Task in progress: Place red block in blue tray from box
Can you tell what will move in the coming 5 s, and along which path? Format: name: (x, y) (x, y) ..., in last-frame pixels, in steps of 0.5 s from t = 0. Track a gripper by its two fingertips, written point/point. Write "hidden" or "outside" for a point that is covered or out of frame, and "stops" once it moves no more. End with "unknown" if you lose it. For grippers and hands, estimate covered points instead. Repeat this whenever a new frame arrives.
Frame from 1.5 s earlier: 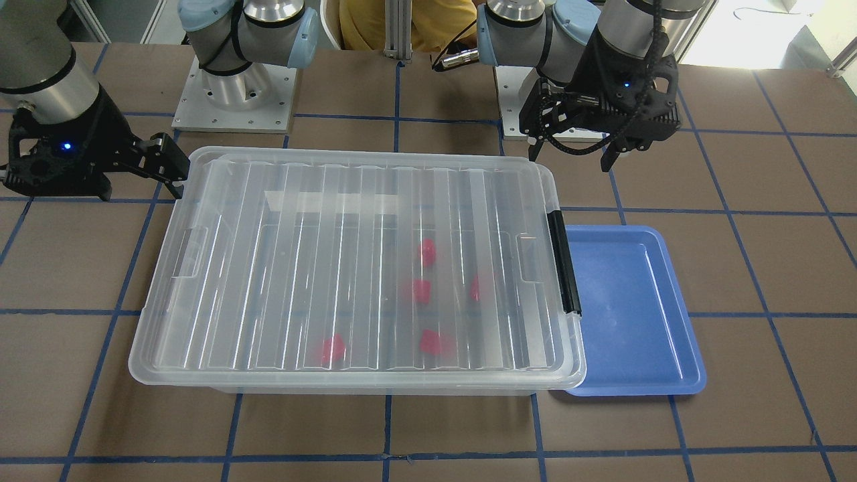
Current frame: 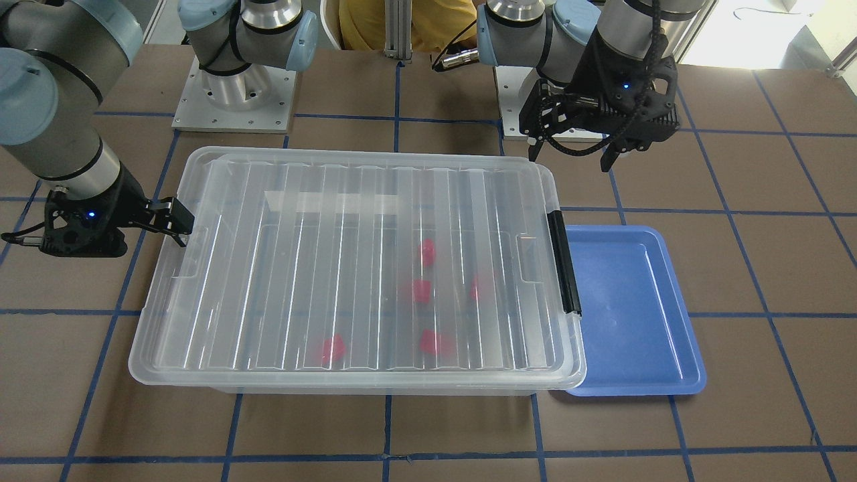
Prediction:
clear plastic box lid: (362, 266) (336, 266) (310, 265) (284, 264) (268, 263) (254, 263) (242, 262) (233, 261) (226, 261) (219, 260) (213, 260)
robot's left gripper: (599, 167)/(534, 158) (599, 167)/(534, 158) (599, 167)/(534, 158) (599, 167)/(534, 158) (598, 170)/(534, 159) (593, 185)/(534, 158) (581, 212)/(539, 169) (558, 252)/(539, 203) (528, 273)/(520, 226) (503, 290)/(500, 245) (491, 299)/(488, 255)
robot's right gripper: (183, 241)/(125, 241) (158, 242)/(100, 241) (139, 242)/(80, 242) (117, 239)/(58, 239) (97, 237)/(37, 238) (84, 237)/(22, 239) (73, 234)/(11, 235) (64, 232)/(1, 233) (53, 231)/outside (46, 230)/outside (40, 231)/outside

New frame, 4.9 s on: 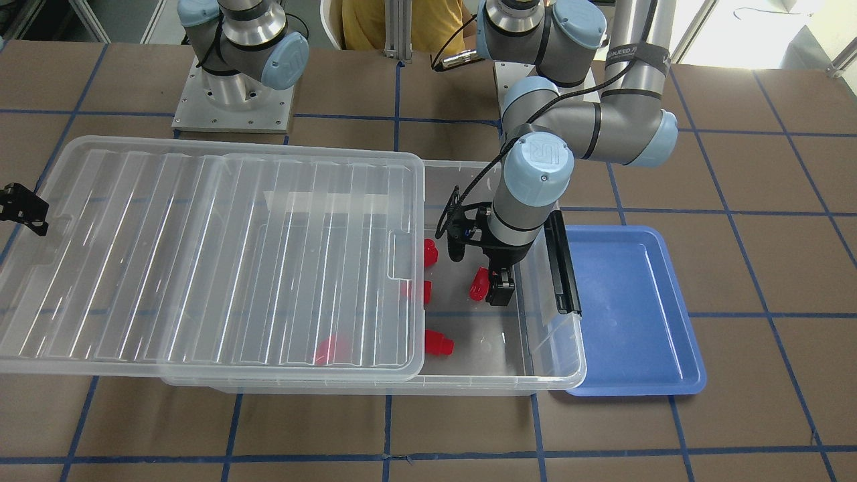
clear plastic box lid: (213, 260) (213, 260) (213, 260) (213, 260) (213, 260) (213, 260) (213, 260) (215, 260) (217, 261) (226, 261) (252, 263)
red block: (481, 284) (481, 284) (481, 284) (482, 283) (485, 282) (487, 281) (511, 255) (558, 253) (610, 256) (644, 262) (634, 276)
robot's left gripper: (492, 298)/(488, 254) (489, 302)/(486, 259) (485, 305)/(482, 263) (482, 306)/(479, 266) (480, 300)/(477, 274) (489, 300)/(484, 272) (514, 276)/(505, 243) (557, 269)/(536, 240) (637, 277)/(600, 262) (660, 260)/(627, 263) (641, 278)/(613, 282)
robot's right gripper: (42, 230)/outside (37, 230)/outside (38, 229)/outside (39, 230)/outside (40, 230)/outside (38, 230)/outside (5, 225)/outside (6, 228)/outside (15, 236)/outside (37, 239)/outside (53, 244)/outside

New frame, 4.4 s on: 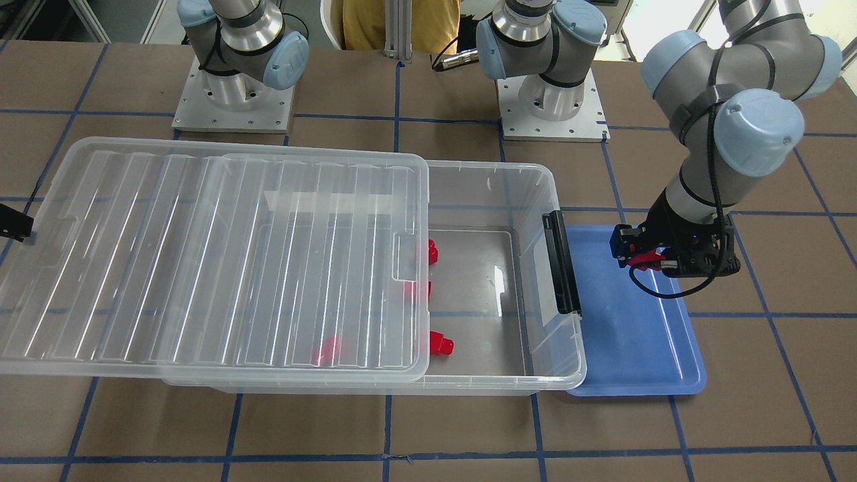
clear plastic box lid: (218, 261) (244, 262) (270, 264) (296, 265) (315, 266) (333, 266) (346, 266) (352, 266) (358, 266) stops
red block: (647, 258) (637, 272) (627, 285) (617, 299) stops
robot's left gripper: (658, 262)/(623, 263) (646, 270)/(617, 274) (635, 288)/(608, 291) (644, 288)/(605, 294) (667, 274)/(617, 278) (661, 205)/(599, 207) (618, 179)/(553, 179) (586, 175)/(522, 175) (577, 172)/(513, 170) stops
robot's right gripper: (30, 238)/outside (49, 242)/outside (73, 250)/(15, 246) (101, 255)/(43, 251) (128, 258)/(69, 255) (145, 262)/(88, 258) (154, 264)/(98, 258) (144, 268)/(86, 262) (138, 233)/(66, 230) (237, 182)/(167, 182) (218, 178)/(149, 178)

